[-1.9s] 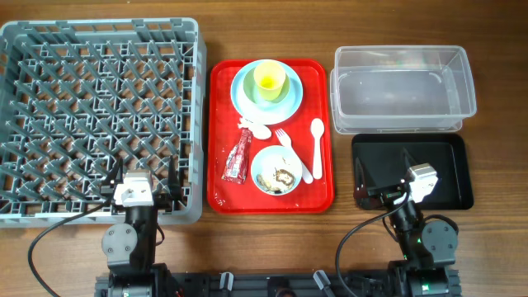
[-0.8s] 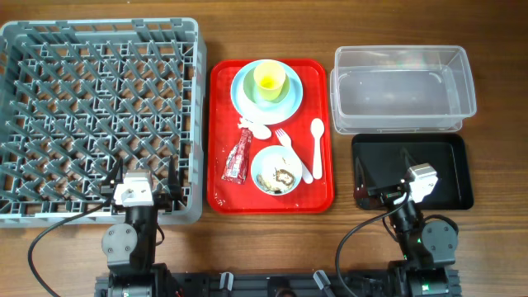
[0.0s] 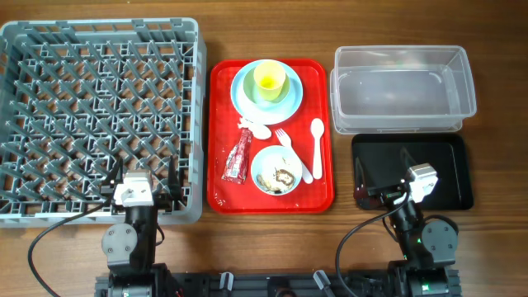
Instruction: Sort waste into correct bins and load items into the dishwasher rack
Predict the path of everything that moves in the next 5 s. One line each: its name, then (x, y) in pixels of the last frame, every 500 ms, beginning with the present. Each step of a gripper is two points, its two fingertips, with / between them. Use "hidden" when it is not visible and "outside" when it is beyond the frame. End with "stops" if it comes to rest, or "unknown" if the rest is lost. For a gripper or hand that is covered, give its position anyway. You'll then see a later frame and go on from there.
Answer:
robot's right gripper: (359, 158)/(400, 148) (364, 155)/(406, 145) (367, 130)/(413, 122) (309, 150)/(348, 128) (223, 179)/(254, 144) (240, 153)/(279, 121) (325, 160)/(376, 132) (266, 129)/(299, 105) (228, 122)/(257, 107) (242, 123)/(261, 120) (249, 133)/(268, 129)

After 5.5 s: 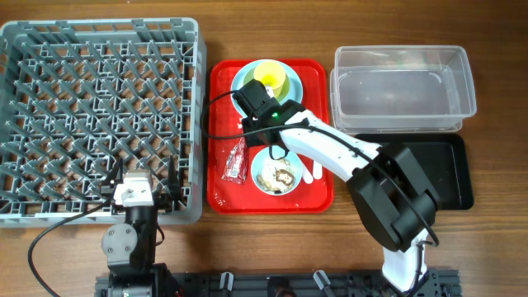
crumpled white napkin: (256, 129) (256, 129) (256, 129) (256, 129) hidden (356, 61) (353, 60) (352, 64) (366, 76) (376, 81) (372, 80)
robot's right gripper: (253, 131)/(266, 129) (254, 129)/(263, 127) (255, 129)/(263, 127) (256, 132)/(265, 130) (264, 82)/(265, 82) (382, 53)/(383, 53) (349, 80)/(374, 82) (372, 71)/(372, 71) (380, 74)/(387, 76) (376, 72)/(400, 78) (375, 73)/(399, 78)

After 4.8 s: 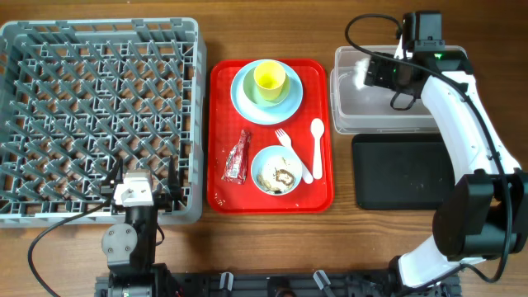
crumpled white napkin: (362, 73) (380, 84) (371, 78) (373, 79) (362, 75) (342, 80) (381, 90) (379, 99) stops
robot's right gripper: (375, 73)/(401, 79) (384, 76)/(389, 77) (385, 78)/(402, 83) (381, 71)/(407, 79) (380, 63)/(417, 75) (345, 75)/(367, 83) (370, 71)/(405, 79) (379, 74)/(415, 83) (359, 86)/(381, 92) (245, 122)/(270, 115) (224, 138)/(244, 137)

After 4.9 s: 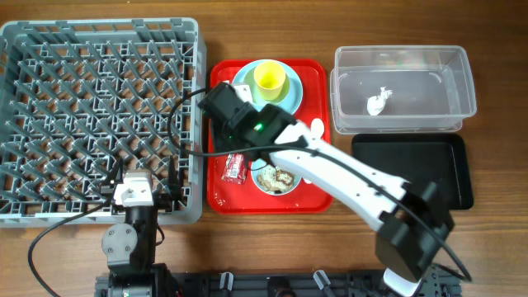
red wrapper: (237, 158) (256, 145) (312, 106) (368, 67) (370, 94) hidden (370, 97) stops
robot's right gripper: (219, 134)/(243, 131) (230, 146)/(247, 145) (235, 107)/(235, 107) (375, 35)/(377, 35) (358, 60)/(384, 65) (287, 130)/(299, 126) (253, 190)/(269, 180) (254, 186)/(265, 177) (259, 184)/(260, 182) stops

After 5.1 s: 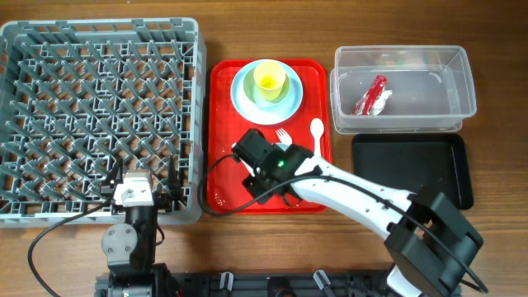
light blue bowl: (280, 167) (281, 143) (279, 150) hidden hidden hidden (368, 139) (379, 143) (390, 148) (398, 148) (404, 144)
rice and food scraps: hidden hidden hidden hidden hidden hidden (370, 145) (385, 149) (401, 161) (405, 169) (400, 169)
robot's right gripper: (259, 182)/(259, 182) (281, 139)/(281, 139) (260, 164)/(260, 164) (250, 178)/(261, 170) (260, 170)/(260, 170) (313, 141)/(313, 141) (348, 138)/(348, 138) (361, 143)/(362, 143) (381, 138)/(381, 138) (401, 133)/(401, 133) (404, 138)/(404, 138)

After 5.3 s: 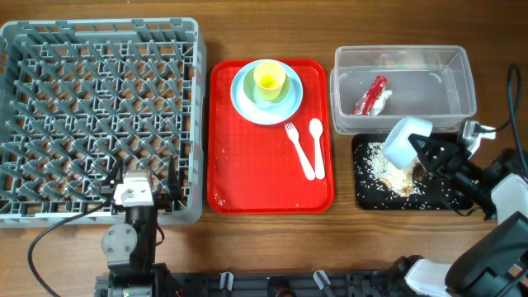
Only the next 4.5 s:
light blue bowl: (407, 142) (407, 142) (407, 142) (356, 143) (305, 144) (270, 145) (257, 145) (248, 146) (250, 149) (252, 151)
robot's left gripper: (123, 158)/(170, 158) (123, 158)/(170, 158) (123, 158)/(170, 158) (123, 158)/(170, 158) (123, 158)/(170, 158) (123, 158)/(170, 158) (123, 158)/(170, 158) (123, 158)/(170, 158) (123, 158)/(170, 158) (127, 141)/(175, 146)
robot's right gripper: (411, 136)/(411, 136) (412, 135)/(412, 135) (413, 134)/(413, 134) (421, 125)/(421, 125) (332, 119)/(332, 119) (254, 164)/(254, 164) (246, 165)/(261, 156) (366, 114)/(412, 121) (374, 117)/(419, 126) (373, 119)/(417, 127)

